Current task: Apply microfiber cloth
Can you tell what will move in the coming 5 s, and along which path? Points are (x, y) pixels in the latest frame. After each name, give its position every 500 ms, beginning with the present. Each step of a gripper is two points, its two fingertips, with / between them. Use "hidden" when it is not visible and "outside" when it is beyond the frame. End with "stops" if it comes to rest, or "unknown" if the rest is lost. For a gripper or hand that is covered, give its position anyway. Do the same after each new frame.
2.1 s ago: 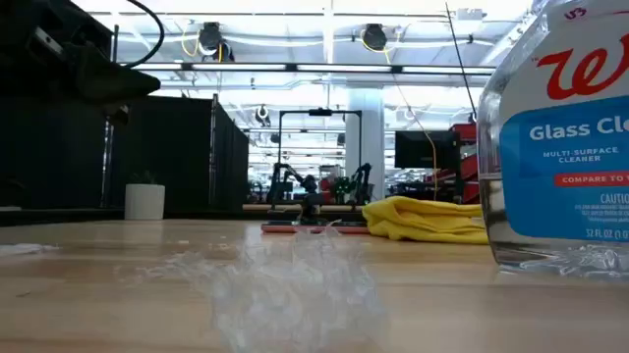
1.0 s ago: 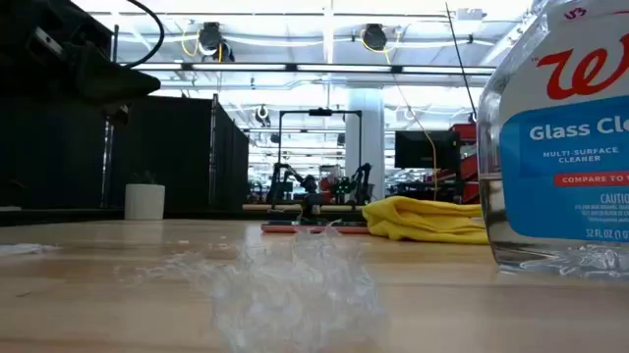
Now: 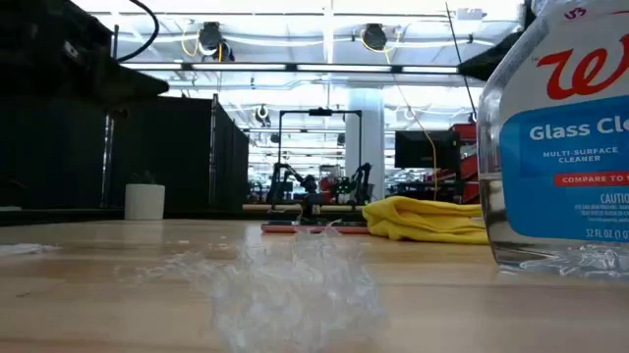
smartphone with red case: (316, 227) (316, 227) (316, 227) (316, 227) (321, 220) (334, 164) (339, 82) (317, 51) (295, 20) (284, 12) (288, 39)
left gripper: (169, 86)/(165, 89) (162, 135)/(154, 138) (182, 181)/(175, 180) (243, 222)/(245, 215) (272, 231)/(274, 222) (279, 190)/(279, 182) (278, 128)/(274, 123) outside outside outside outside
right gripper: (457, 68)/(462, 72) (408, 153)/(415, 157) (373, 204)/(383, 211) (359, 204)/(371, 218) (344, 203)/(356, 217) (334, 155)/(344, 164) (341, 86)/(351, 95) outside outside outside outside

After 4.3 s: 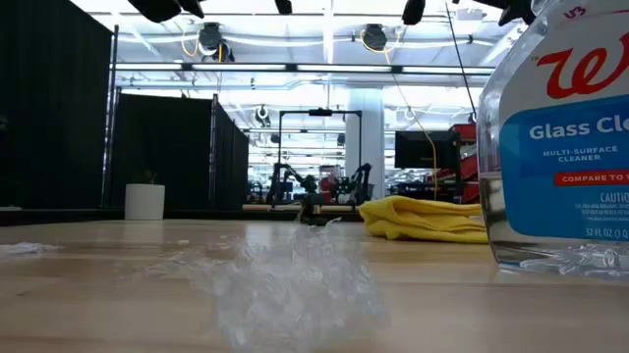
smartphone with red case: (282, 2) (287, 28) (291, 54) (326, 72) (381, 84) (413, 93) (373, 90) (397, 102) stops
left gripper: outside outside (278, 29)/(274, 22) (304, 29)/(299, 21) (348, 28)/(340, 19) (378, 31)/(369, 21) (361, 48)/(356, 39) (389, 66)/(384, 58) stops

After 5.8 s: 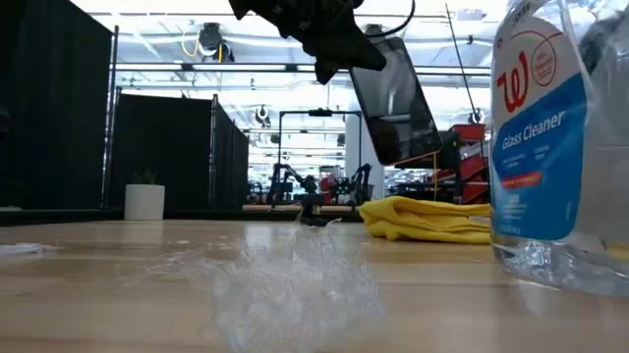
smartphone with red case: (396, 102) (394, 103) (392, 104) (403, 89) (421, 62) (440, 35) (449, 47) (446, 35) (443, 25) (436, 40) (419, 85)
glass cleaner spray bottle: (567, 140) (567, 140) (567, 140) (568, 140) (569, 140) (570, 140) (568, 139) (562, 137) (554, 135) (559, 135) (576, 139)
left gripper: (386, 65)/(381, 57) (385, 66)/(380, 59) (383, 68)/(378, 60) (391, 54)/(386, 47) (405, 29)/(399, 23) (420, 4)/(413, 0) (435, 16)/(428, 9) (428, 7)/(421, 2) (423, 1)/(416, 0) (419, 10)/(412, 7) (409, 49)/(403, 41)

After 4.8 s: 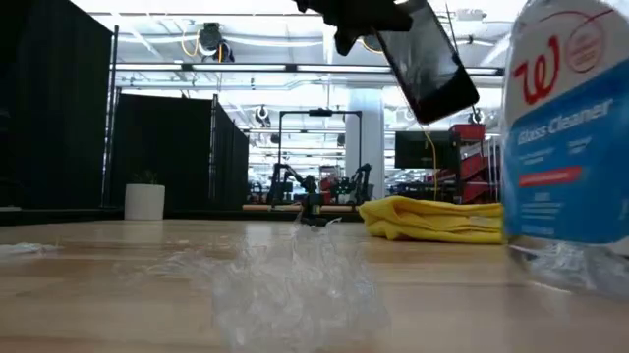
smartphone with red case: (426, 61) (410, 122) (404, 149) (412, 124) (403, 127) stops
glass cleaner spray bottle: (574, 138) (578, 139) (583, 139) (590, 137) (606, 135) (607, 137) (612, 126) (617, 114) (616, 125) (615, 135) (616, 135)
left gripper: (412, 24)/(406, 17) (404, 86)/(400, 79) (402, 113)/(398, 105) (407, 87)/(402, 79) (399, 92)/(395, 84) stops
right gripper: outside outside outside outside (569, 38)/(614, 29) (577, 41)/(619, 32) (576, 42)/(619, 39) (575, 43)/(619, 46) outside outside outside

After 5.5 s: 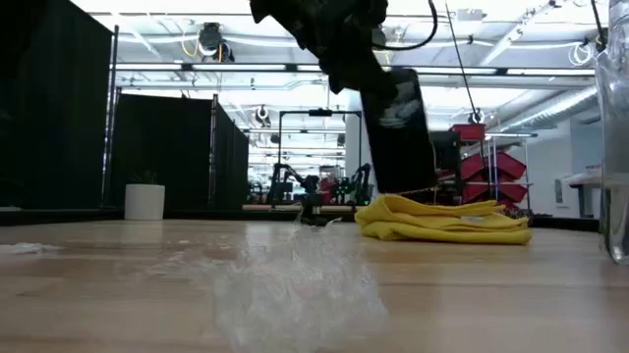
smartphone with red case: (398, 131) (367, 148) (367, 148) (367, 130) (360, 108) (357, 116) (340, 126) (319, 132) (338, 113) (363, 84) (383, 60)
yellow microfiber cloth: (441, 221) (441, 221) (441, 221) (441, 221) (441, 221) (441, 221) (441, 221) (439, 221) (426, 194) (406, 126) (391, 72)
left gripper: (395, 96)/(391, 88) (362, 113)/(360, 105) (362, 113)/(360, 105) (367, 96)/(363, 88) (358, 73)/(354, 65) (355, 81)/(351, 73) (336, 90)/(333, 82) (315, 96)/(313, 88) (335, 83)/(331, 75) (353, 60)/(349, 53) (368, 40)/(363, 33)
right gripper: outside (476, 96)/(521, 62) (521, 43)/(582, 108) (509, 66)/(524, 74) (476, 94)/(475, 84) (454, 98)/(453, 84) (432, 97)/(437, 79) (429, 196)/(439, 192) (415, 197)/(424, 194) (398, 124)/(405, 119) (384, 66)/(390, 60)

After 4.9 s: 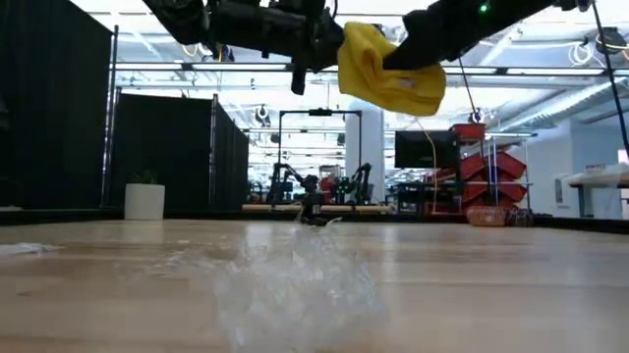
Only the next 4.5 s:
smartphone with red case: (383, 61) (385, 57) (393, 63) (386, 75) (381, 78) (378, 83) (375, 65) (373, 46) (378, 35) (375, 40)
yellow microfiber cloth: (389, 72) (388, 54) (398, 60) (398, 22) (373, 43) (392, 66) (397, 73) (401, 80) (364, 31) (415, 76)
left gripper: (368, 41)/(363, 34) (364, 35)/(360, 28) (369, 38)/(364, 30) (368, 48)/(363, 40) (363, 51)/(359, 43) (362, 55)/(357, 47) (359, 40)/(354, 32) (355, 25)/(350, 17) (357, 12)/(352, 6) (358, 17)/(354, 9)
right gripper: (383, 65)/(389, 59) (382, 46)/(388, 40) (392, 53)/(398, 47) (387, 13)/(393, 7) (357, 38)/(363, 32) (380, 65)/(386, 59) (383, 71)/(389, 65) (387, 77)/(393, 71) (348, 23)/(354, 17) (397, 76)/(404, 69)

